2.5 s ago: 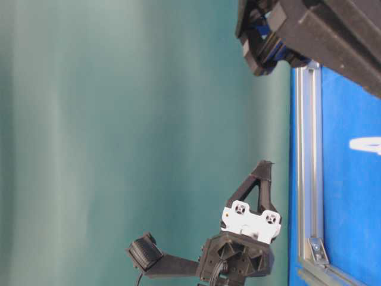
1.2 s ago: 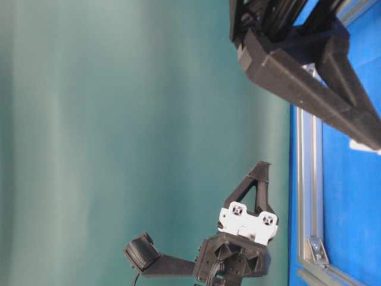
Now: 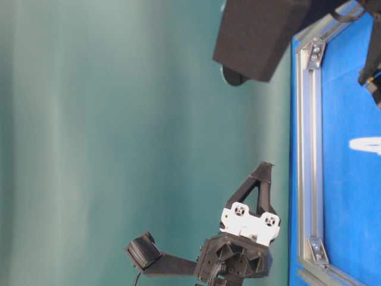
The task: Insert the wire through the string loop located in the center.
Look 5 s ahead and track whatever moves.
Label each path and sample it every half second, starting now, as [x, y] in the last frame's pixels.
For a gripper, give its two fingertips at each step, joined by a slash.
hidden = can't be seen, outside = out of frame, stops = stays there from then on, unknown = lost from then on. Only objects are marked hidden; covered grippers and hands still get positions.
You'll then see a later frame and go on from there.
right gripper: [380, 143]/[380, 143] [380, 139]/[380, 140] [380, 134]/[380, 137] [380, 134]/[380, 128] [380, 107]/[380, 103] [380, 101]/[380, 97] [380, 101]/[380, 97] [380, 101]/[380, 97] outside outside outside

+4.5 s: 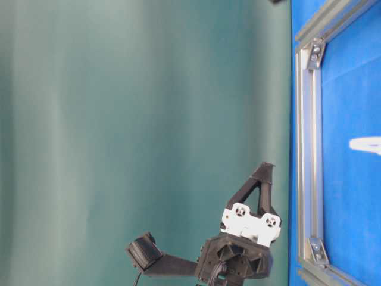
black USB cable: hidden hidden hidden [355, 88] [355, 88] [355, 88] [355, 88] [361, 100] [370, 140] [372, 154] [373, 160]
left gripper: [273, 164]/[270, 163] [273, 165]/[270, 163] [274, 165]/[271, 164] [274, 165]/[271, 164] [274, 165]/[271, 164] [274, 165]/[271, 164] [274, 165]/[271, 164] [275, 165]/[272, 164] [275, 166]/[272, 164] [277, 167]/[274, 166] [279, 170]/[276, 168]
right gripper: outside outside outside [352, 48]/[349, 47] [352, 48]/[349, 47] [352, 48]/[349, 47] [352, 48]/[349, 47] [358, 62]/[354, 62] [370, 113]/[365, 112] [373, 131]/[368, 130] [373, 141]/[369, 139]

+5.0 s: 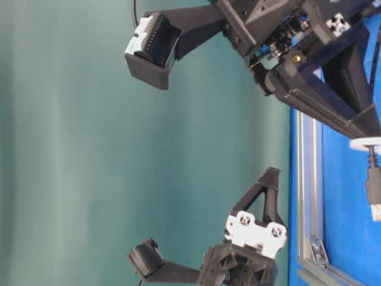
black USB cable: [373, 160] [373, 160] [373, 160] [373, 160] [373, 159] [373, 158] [374, 157] [374, 157] [374, 157] [376, 156] [378, 154]
left gripper: [279, 170]/[276, 168] [304, 170]/[299, 168] [329, 177]/[322, 173] [340, 178]/[327, 172] [355, 179]/[323, 167] [376, 186]/[355, 171] [380, 187]/[370, 168] [380, 187]/[370, 168] [380, 187]/[370, 168] [380, 183]/[375, 169] [380, 175]/[380, 169]

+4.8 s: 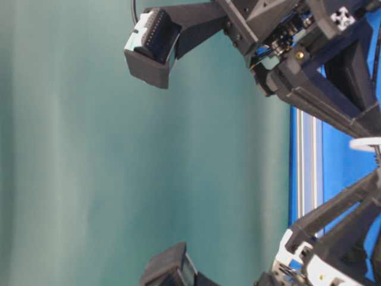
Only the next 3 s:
black USB cable: [378, 155] [379, 153] [379, 145] [380, 138] [376, 176] [367, 229] [366, 238]
left gripper: [380, 178]/[380, 169] [380, 173]/[380, 168] [380, 170]/[380, 168] [380, 176]/[380, 173] [380, 233]/[380, 230] outside outside
right gripper: [378, 140]/[374, 139] [379, 140]/[375, 138] [380, 134]/[367, 141] [380, 129]/[361, 142] stops

